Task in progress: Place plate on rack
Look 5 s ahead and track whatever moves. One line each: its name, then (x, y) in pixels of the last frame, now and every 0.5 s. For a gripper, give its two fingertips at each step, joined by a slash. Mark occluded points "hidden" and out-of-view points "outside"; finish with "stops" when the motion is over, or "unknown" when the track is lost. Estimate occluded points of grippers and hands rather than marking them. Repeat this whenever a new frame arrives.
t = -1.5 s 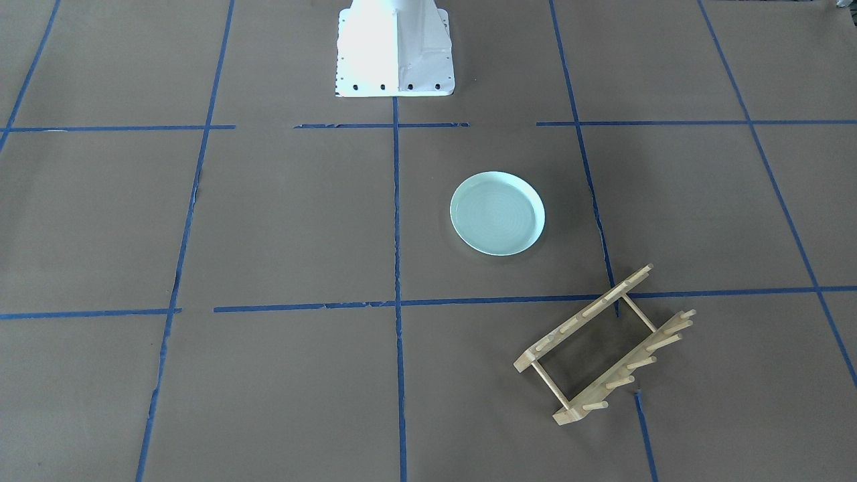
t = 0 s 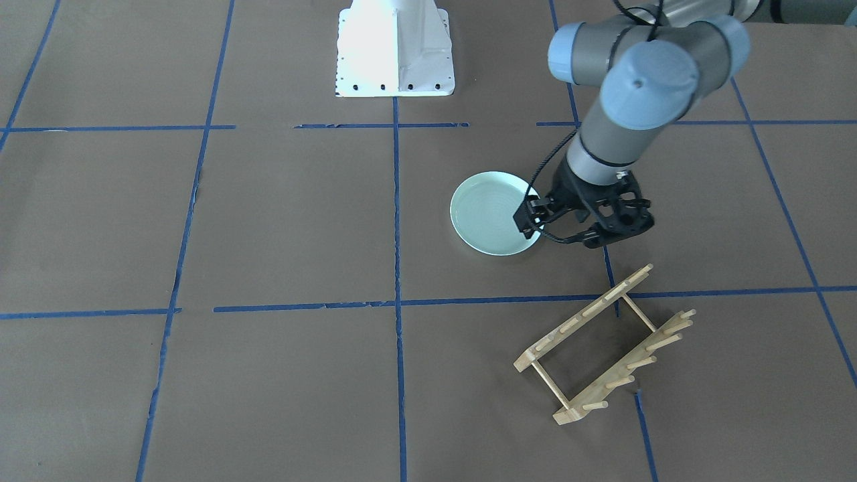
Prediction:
light green plate: (497, 213) (497, 213) (497, 213) (497, 213) (497, 213) (497, 213) (499, 214) (501, 217) (500, 226) (533, 248) (565, 269)
robot's left gripper: (578, 220)/(529, 234) (505, 219)/(462, 241) (483, 212)/(444, 232) (469, 222)/(448, 233) (460, 229)/(458, 230) (465, 229)/(453, 234) (471, 231)/(459, 236) (462, 233)/(461, 234) (447, 228)/(446, 228) (443, 219)/(442, 219) (522, 220)/(521, 220)

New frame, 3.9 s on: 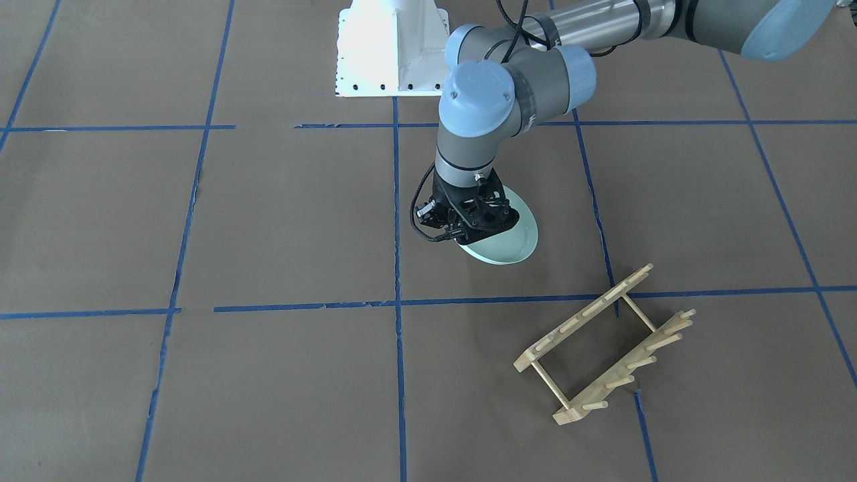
light green plate: (494, 222) (526, 244) (559, 265) (586, 288) (603, 312) (620, 337) (619, 349) (607, 352) (599, 357) (592, 361) (589, 363)
robot's left gripper: (450, 229)/(449, 230) (438, 221)/(437, 221) (504, 217)/(503, 216) (599, 273)/(598, 272) (678, 300)/(678, 299) (643, 317)/(642, 317) (624, 326)/(624, 325) (610, 335)/(610, 335) (593, 334)/(593, 334) (606, 342)/(605, 342) (638, 340)/(628, 340)

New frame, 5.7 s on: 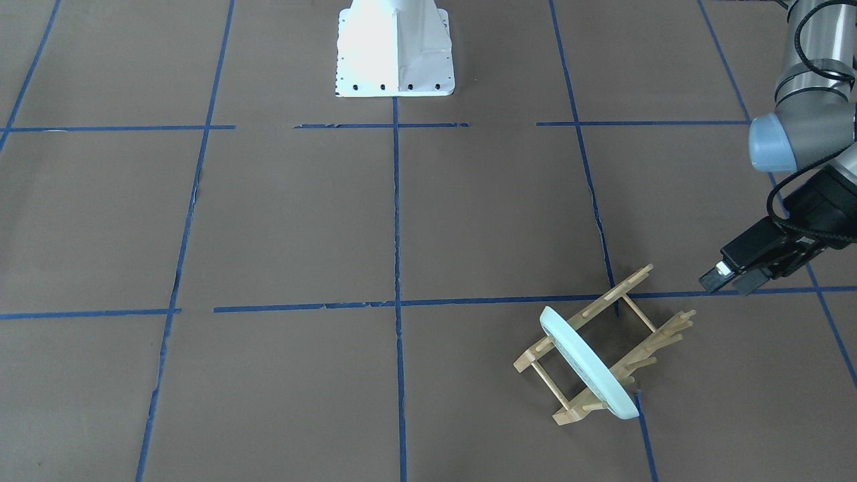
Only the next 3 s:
robot's left gripper: (736, 292)/(704, 288) (846, 274)/(794, 264) outside outside stops

